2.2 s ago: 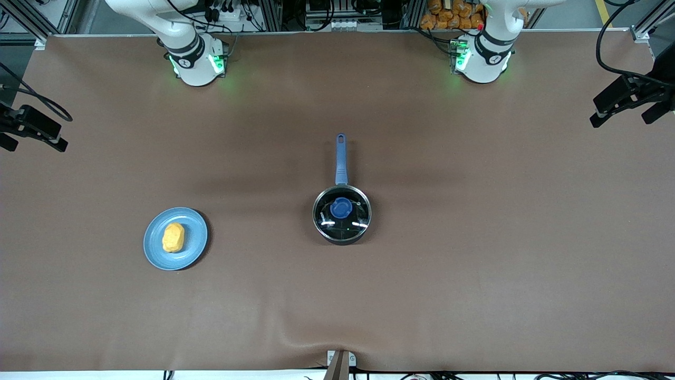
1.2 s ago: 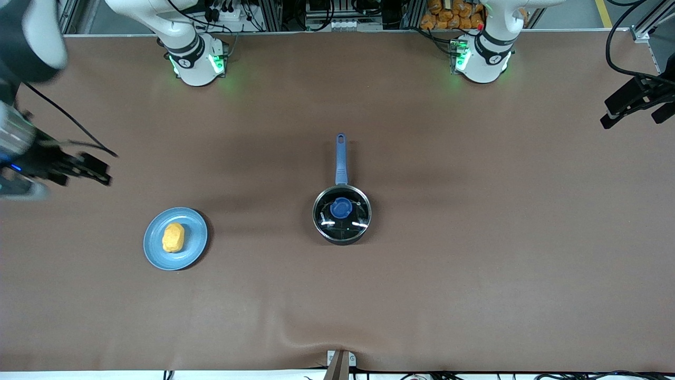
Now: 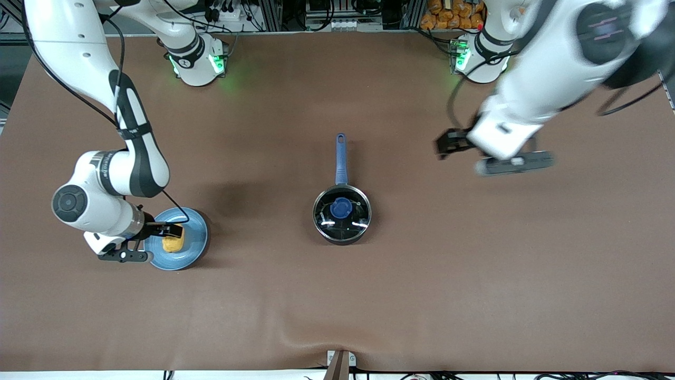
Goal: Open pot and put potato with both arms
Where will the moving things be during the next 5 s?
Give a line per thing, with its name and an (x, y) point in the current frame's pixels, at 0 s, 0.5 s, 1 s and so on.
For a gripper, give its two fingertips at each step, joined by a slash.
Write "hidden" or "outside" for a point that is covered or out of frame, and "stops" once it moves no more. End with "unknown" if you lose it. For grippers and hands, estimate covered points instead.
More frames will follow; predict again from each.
yellow potato: (173, 237) (173, 237) (180, 240) (193, 239) (206, 238) (232, 233) (265, 228) (277, 226) (305, 222) (337, 218) hidden
glass lid with blue knob: (342, 213) (342, 213) (342, 213) (342, 213) (342, 213) (342, 213) (344, 215) (348, 220) (390, 218) (447, 213) (460, 215)
robot's left gripper: (443, 157)/(481, 152) (357, 169)/(391, 165) (336, 185)/(367, 181) (330, 203)/(361, 198) (323, 202)/(353, 197) (328, 210)/(357, 205) (329, 213)/(355, 207) (330, 217)/(349, 212) (369, 219)/(390, 213) (438, 210)/(458, 207) (464, 214)/(482, 213)
robot's right gripper: (149, 234)/(178, 235) (160, 236)/(187, 237) (172, 239)/(190, 238) (170, 247)/(188, 246) (175, 240)/(194, 239) (225, 227)/(244, 229) (263, 224)/(281, 226) (268, 223)/(286, 225) (290, 221)/(309, 223) (329, 217)/(347, 216) (336, 220)/(353, 218)

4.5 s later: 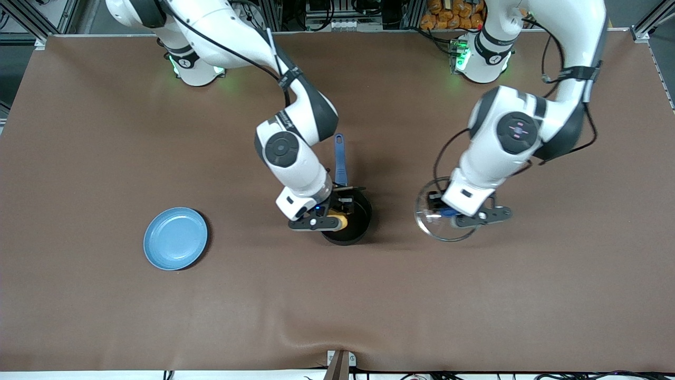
glass lid with blue knob: (446, 213) (459, 215) (465, 217) stops
robot's left gripper: (433, 210)/(453, 207) (464, 214)/(483, 212) (456, 215)/(473, 214) (456, 216)/(485, 215) (507, 178)/(545, 176) (551, 135)/(596, 133) (551, 137)/(597, 139) (585, 141)/(632, 141) (578, 141)/(626, 141) stops
robot's right gripper: (328, 216)/(346, 216) (336, 220)/(353, 218) (338, 216)/(355, 214) (340, 218)/(357, 215) (335, 221)/(362, 217) (328, 223)/(357, 219) (265, 220)/(301, 222) (172, 212)/(212, 215) (107, 188)/(145, 191) (85, 179)/(123, 182) (76, 178)/(114, 183)

